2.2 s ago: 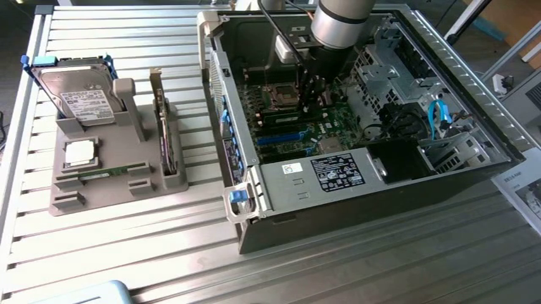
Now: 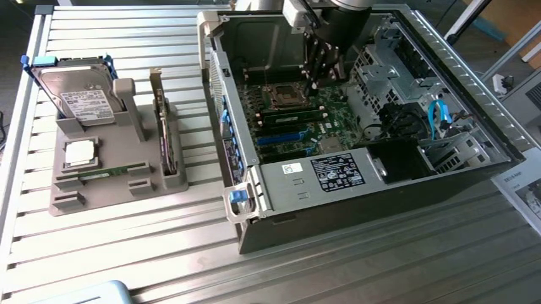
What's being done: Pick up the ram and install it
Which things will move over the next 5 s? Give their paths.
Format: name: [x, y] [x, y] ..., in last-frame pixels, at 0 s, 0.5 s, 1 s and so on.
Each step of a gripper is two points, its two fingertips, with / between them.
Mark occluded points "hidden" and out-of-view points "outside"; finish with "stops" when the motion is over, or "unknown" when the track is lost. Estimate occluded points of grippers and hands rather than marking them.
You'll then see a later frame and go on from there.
gripper: [301, 145]/[302, 149] [302, 147]/[302, 147] [314, 147]/[314, 147] [331, 148]/[331, 148] [341, 148]/[341, 148] [344, 148]/[344, 148] [343, 145]/[343, 145] [343, 145]/[343, 145] [335, 145]/[335, 145] [327, 148]/[327, 148] [324, 153]/[324, 153]

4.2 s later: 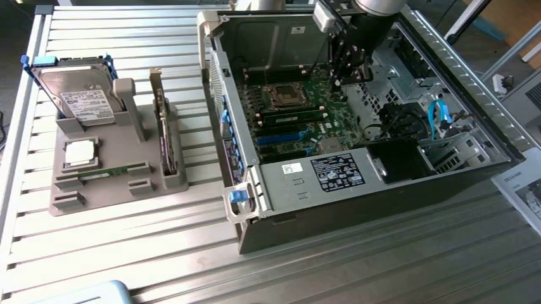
gripper: [331, 146]/[331, 146] [326, 149]/[326, 150] [322, 155]/[322, 155] [322, 160]/[322, 161] [321, 164]/[321, 164] [320, 166]/[320, 166] stops

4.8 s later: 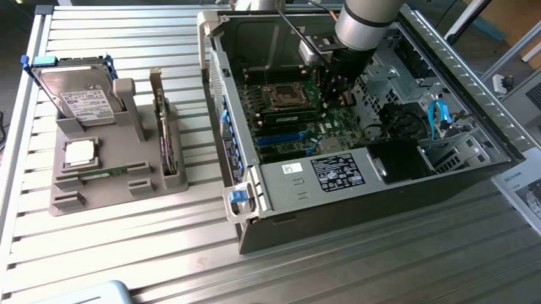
gripper: [319, 168]/[319, 169] [319, 169]/[319, 169] [320, 166]/[320, 166] [314, 165]/[314, 165] [305, 165]/[305, 165] [295, 165]/[295, 166] [283, 166]/[283, 166] stops

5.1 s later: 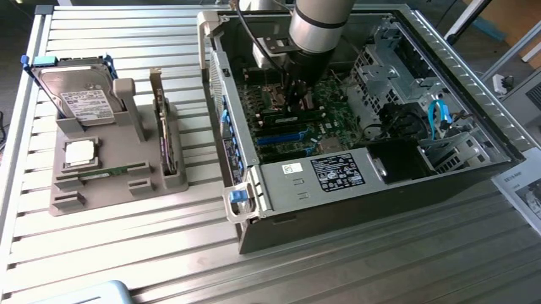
gripper: [281, 169]/[281, 169] [282, 166]/[282, 166] [282, 164]/[282, 164] [277, 163]/[277, 163] [277, 163]/[277, 163] [277, 165]/[277, 165] [277, 166]/[277, 166] [276, 167]/[276, 167] [277, 164]/[277, 164] [278, 157]/[278, 157] [279, 147]/[279, 147]

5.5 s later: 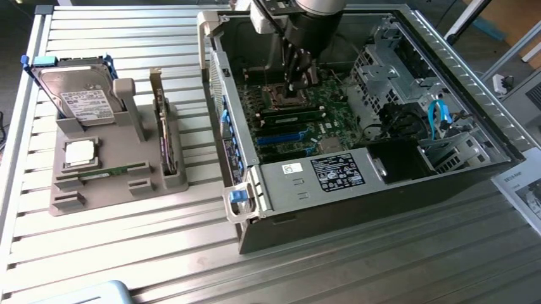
gripper: [279, 146]/[279, 146] [289, 146]/[289, 146] [304, 146]/[304, 146] [310, 146]/[310, 147] [310, 146]/[310, 147] [310, 146]/[310, 147] [311, 147]/[311, 147] [318, 149]/[318, 149] [324, 150]/[324, 150] stops

